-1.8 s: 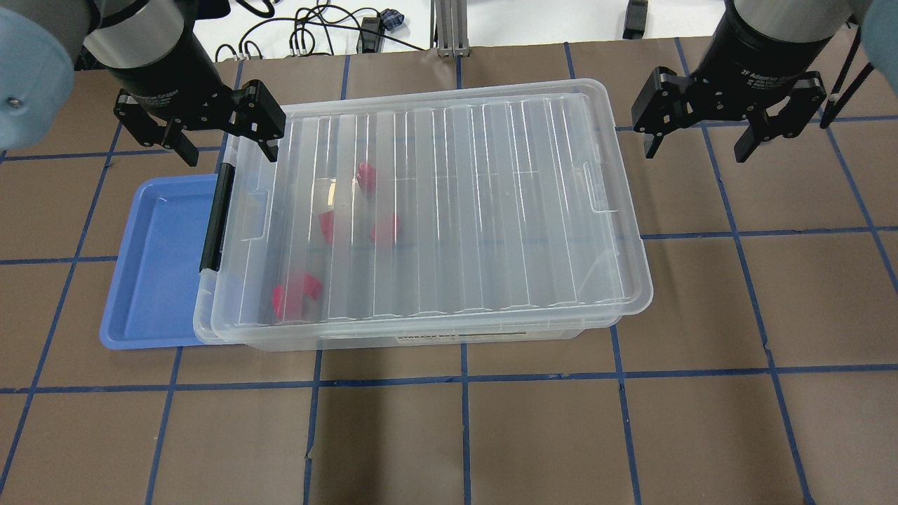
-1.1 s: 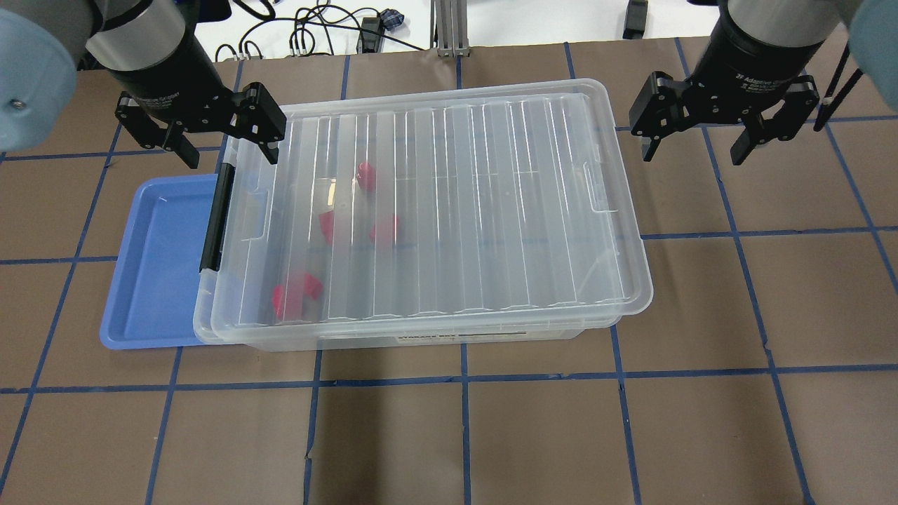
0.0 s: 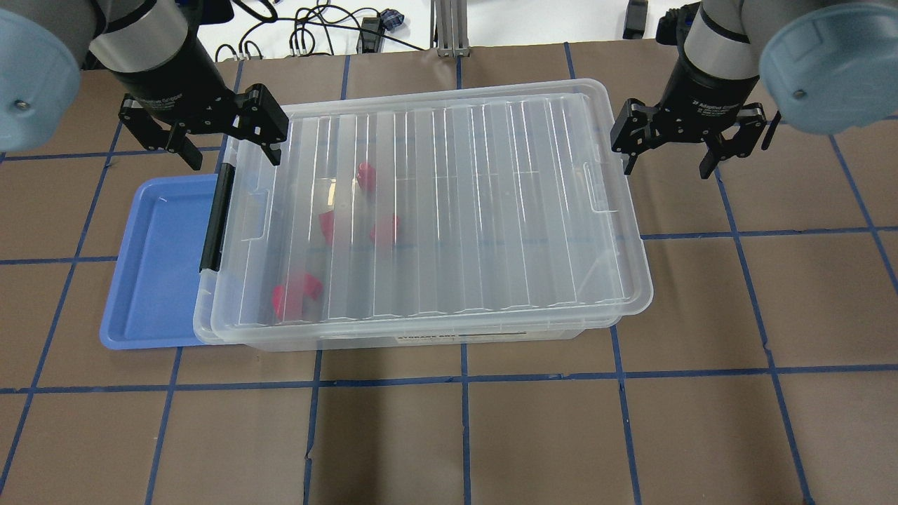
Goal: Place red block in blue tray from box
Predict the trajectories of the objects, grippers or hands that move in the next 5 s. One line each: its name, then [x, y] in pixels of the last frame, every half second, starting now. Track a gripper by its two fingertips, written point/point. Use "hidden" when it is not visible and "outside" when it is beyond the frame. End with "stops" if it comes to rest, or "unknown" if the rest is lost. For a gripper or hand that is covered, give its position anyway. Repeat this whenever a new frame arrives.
clear plastic box lid: [429, 209] [429, 209] [429, 209] [429, 209] [459, 207] [491, 206] [529, 204] [561, 201] [575, 200] [582, 199] [582, 199]
robot's left gripper: [203, 164]/[275, 159] [204, 163]/[276, 158] [201, 163]/[273, 158] [204, 165]/[276, 160] [205, 164]/[277, 159] [209, 166]/[280, 160] [224, 175]/[291, 170] [236, 179]/[301, 174] [253, 181]/[314, 177] [269, 189]/[325, 185] [287, 213]/[338, 210]
robot's right gripper: [629, 170]/[700, 174] [617, 177]/[682, 180] [608, 181]/[668, 183] [610, 180]/[670, 181] [634, 178]/[693, 178] [669, 175]/[730, 174] [709, 171]/[769, 165] [742, 172]/[803, 163] [757, 171]/[817, 159] [765, 170]/[826, 158] [774, 155]/[840, 144]

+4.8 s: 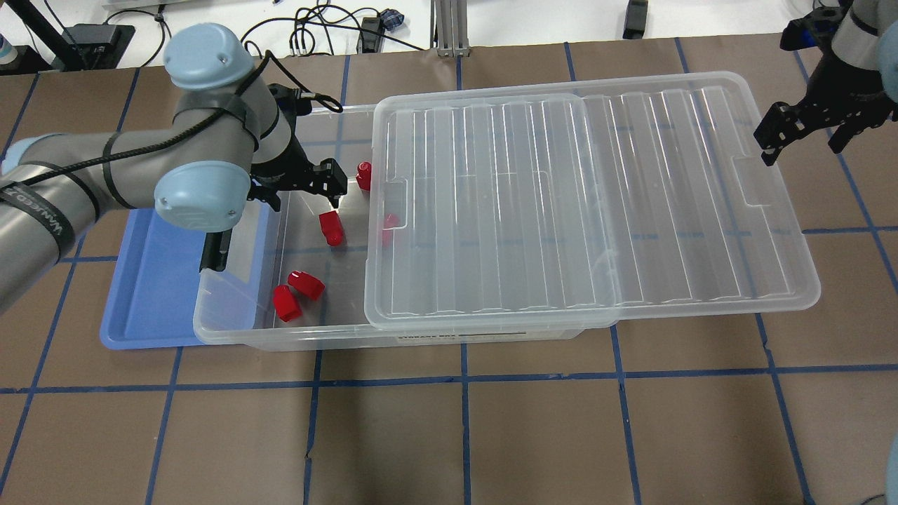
red block: [331, 227] [331, 227] [331, 227] [330, 228] [325, 228] [321, 215] [302, 180] [236, 164] [166, 185] [137, 215] [162, 244]
robot's left gripper: [281, 205]/[334, 202] [292, 218]/[342, 214] [296, 226]/[344, 219] [304, 230]/[348, 221] [318, 232]/[341, 227] [317, 219]/[336, 215] [297, 183]/[318, 181] [238, 163]/[261, 163] [151, 182]/[172, 183] [131, 207]/[150, 209] [163, 241]/[180, 243]
robot's right gripper: [769, 159]/[833, 148] [782, 154]/[855, 147] [776, 159]/[852, 156] [780, 175]/[857, 173] [783, 176]/[861, 175] [785, 168]/[863, 166] [784, 165]/[862, 163] [784, 167]/[862, 165] [782, 171]/[859, 168] [781, 164]/[856, 161] [795, 153]/[868, 145]

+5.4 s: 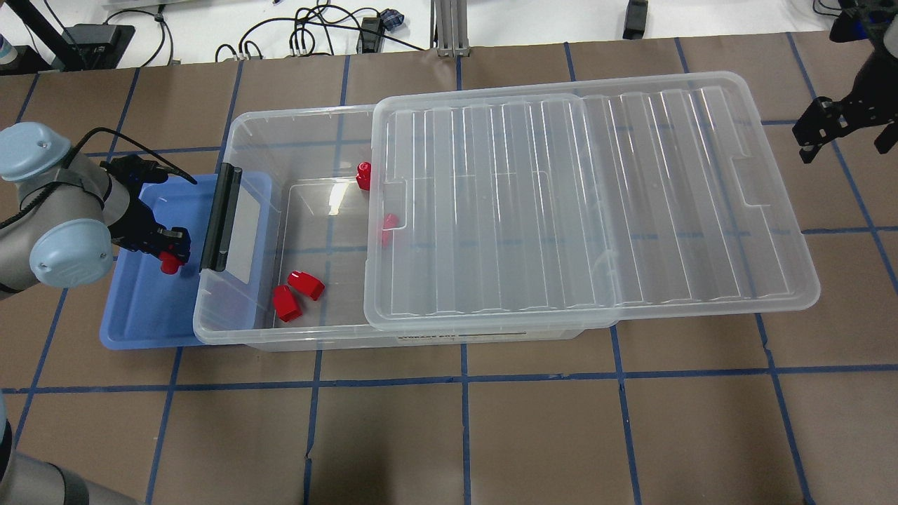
clear plastic box lid: [582, 199] [582, 199] [582, 199] [564, 201] [530, 204] [491, 206] [457, 208] [431, 210] [424, 210] stops
robot's left gripper: [168, 255]/[186, 256] [133, 230]/[178, 231] [130, 199]/[185, 196] [150, 180]/[215, 173] [183, 154]/[255, 148] [181, 150]/[255, 146] [183, 151]/[256, 147] [179, 147]/[251, 148] stops
robot's right gripper: [807, 157]/[877, 148] [805, 163]/[872, 155] [788, 175]/[852, 168] [774, 178]/[837, 171] [736, 171]/[797, 167] [689, 169]/[751, 168] [654, 171]/[715, 172] [633, 174]/[693, 176] [628, 166]/[689, 169] [647, 152]/[717, 158] [651, 158]/[729, 165]

